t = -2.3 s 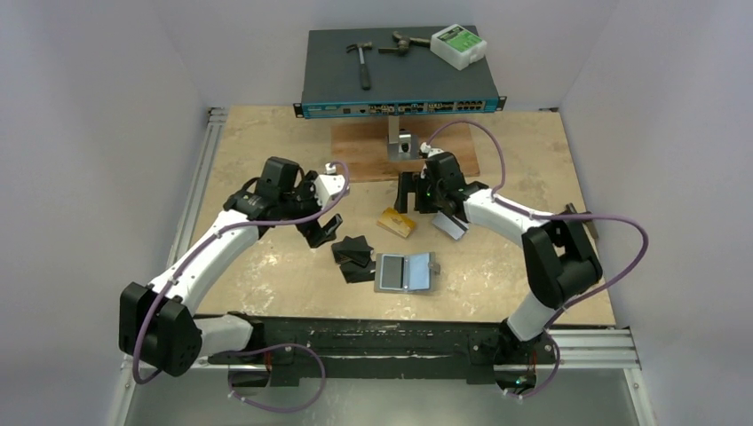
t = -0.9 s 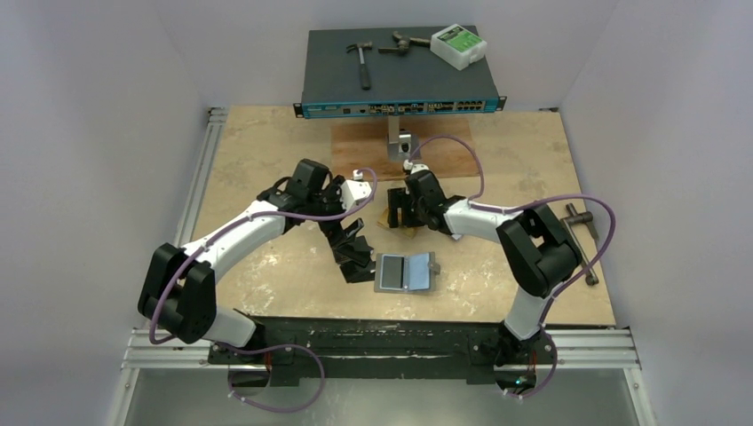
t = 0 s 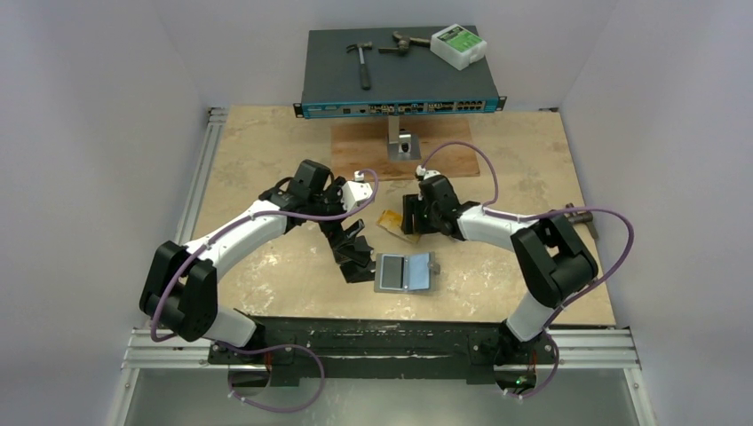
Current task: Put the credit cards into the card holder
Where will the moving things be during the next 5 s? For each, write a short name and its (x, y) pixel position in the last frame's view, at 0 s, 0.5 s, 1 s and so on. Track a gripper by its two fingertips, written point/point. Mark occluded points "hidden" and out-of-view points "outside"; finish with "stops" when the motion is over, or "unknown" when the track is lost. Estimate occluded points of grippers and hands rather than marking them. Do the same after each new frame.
orange credit card: (397, 224) (395, 225) (395, 224) (395, 224) (390, 216) (382, 205) (370, 183) (356, 172) (351, 174) (345, 176) (346, 179)
robot's left gripper: (344, 212)/(355, 241) (346, 213)/(357, 242) (367, 207)/(373, 236) (367, 205)/(374, 232) (356, 197)/(364, 223) (344, 202)/(356, 210) (354, 196)/(356, 193) (349, 182)/(349, 180) (346, 178)/(346, 177) stops
robot's right gripper: (404, 227)/(422, 225) (410, 226)/(418, 226) (414, 225)/(419, 225) (409, 225)/(410, 225) (397, 220)/(398, 220) (396, 200)/(396, 200) (387, 176)/(387, 176) (375, 172)/(376, 172) (367, 176)/(368, 177) (359, 189)/(361, 188) (356, 164)/(359, 163)

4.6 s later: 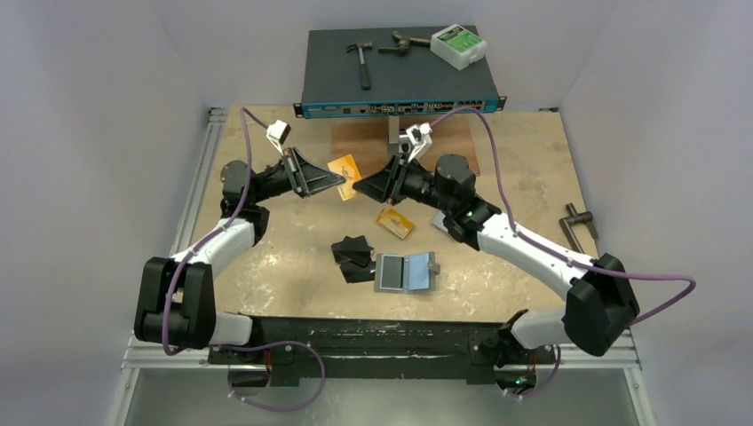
orange credit card: (345, 177) (346, 180) (347, 182) (347, 182) (348, 184) (349, 187) (366, 207) (405, 248) (437, 281) stops
robot's left gripper: (343, 178)/(343, 177) (343, 180)/(343, 180) (343, 182)/(343, 182) (343, 182)/(343, 182) (342, 181)/(342, 181) (342, 182)/(342, 182) (356, 195)/(360, 196) (377, 256)/(382, 263) (381, 263)/(388, 268) stops
robot's right gripper: (355, 183)/(360, 182) (354, 169)/(357, 168) (355, 172)/(357, 171) (358, 176)/(361, 175) (350, 176)/(351, 175) (344, 182)/(345, 182) (370, 205)/(371, 205) (427, 274)/(428, 274) (435, 283)/(436, 283) stops

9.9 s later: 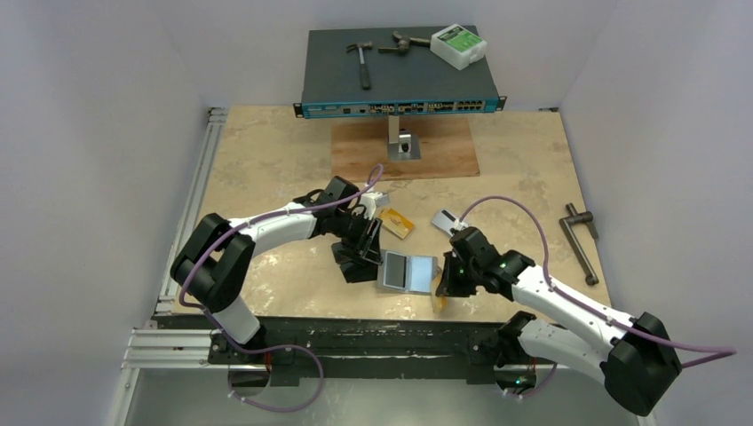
orange credit card: (440, 293) (435, 293) (432, 294) (433, 295) (438, 298) (438, 298) (438, 298) (438, 298) (438, 299) (432, 298) (422, 287)
robot's right gripper: (437, 292)/(438, 292) (433, 292)/(434, 292) (431, 293)/(432, 293) (428, 291)/(429, 291) (437, 297)/(438, 297) (438, 298)/(439, 298) (436, 295)/(437, 296) (436, 297)/(437, 297) (436, 299)/(437, 299) (429, 297)/(430, 297) (420, 281)/(421, 281)

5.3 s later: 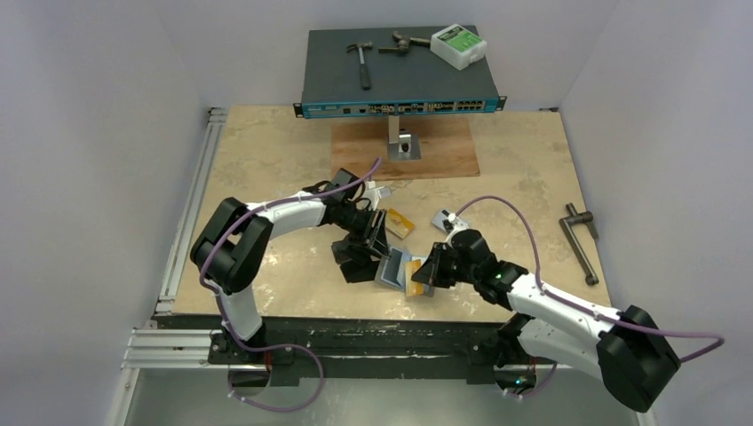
orange credit card: (415, 279) (413, 279) (414, 282) (417, 287) (422, 287) (433, 281) (434, 283) (431, 282) (434, 267) (439, 248) (434, 224)
grey card holder with blue sleeves: (405, 272) (406, 272) (408, 272) (410, 273) (415, 274) (420, 274) (423, 274) (420, 273) (417, 259) (415, 241) (409, 236)
robot's left gripper: (383, 256)/(390, 257) (385, 256)/(393, 256) (381, 263)/(390, 263) (383, 266)/(393, 266) (393, 263)/(395, 262) (396, 260)/(398, 260) (389, 263)/(401, 263) (396, 267)/(409, 267) (405, 269)/(407, 269) (404, 242)/(406, 241) (392, 224)/(393, 225)
robot's right gripper: (412, 277)/(413, 277) (406, 274)/(407, 274) (415, 285)/(416, 285) (416, 287)/(417, 287) (422, 287)/(423, 287) (433, 280)/(434, 281) (433, 283)/(434, 283) (431, 281)/(432, 281) (427, 281)/(428, 281) (435, 251)/(436, 251) (431, 216)/(432, 216)

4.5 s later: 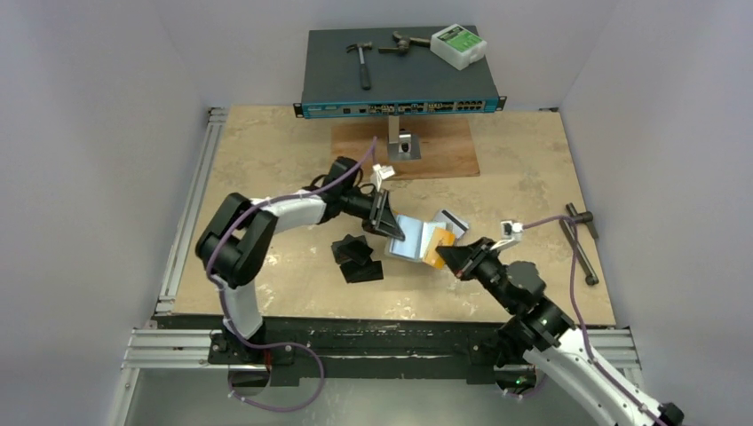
orange credit card: (439, 247) (434, 222) (427, 206) (418, 190) (414, 179) (415, 178) (415, 178) (415, 177) (414, 178) (408, 183) (399, 189)
grey card holder with blue sleeves: (415, 240) (408, 236) (401, 226) (393, 200) (388, 184) stops
robot's left gripper: (404, 238)/(405, 238) (391, 225)/(392, 226) (389, 223)/(390, 224) (370, 183)/(371, 184) stops
robot's right gripper: (437, 248)/(438, 248) (432, 216)/(432, 215) (425, 211)/(425, 211) (422, 183)/(422, 183) (415, 173)/(415, 172) (412, 176)/(412, 175) (415, 176)/(415, 176) (417, 176)/(417, 175) (415, 176)/(415, 176) (407, 182)/(408, 181) (396, 192)/(396, 191)

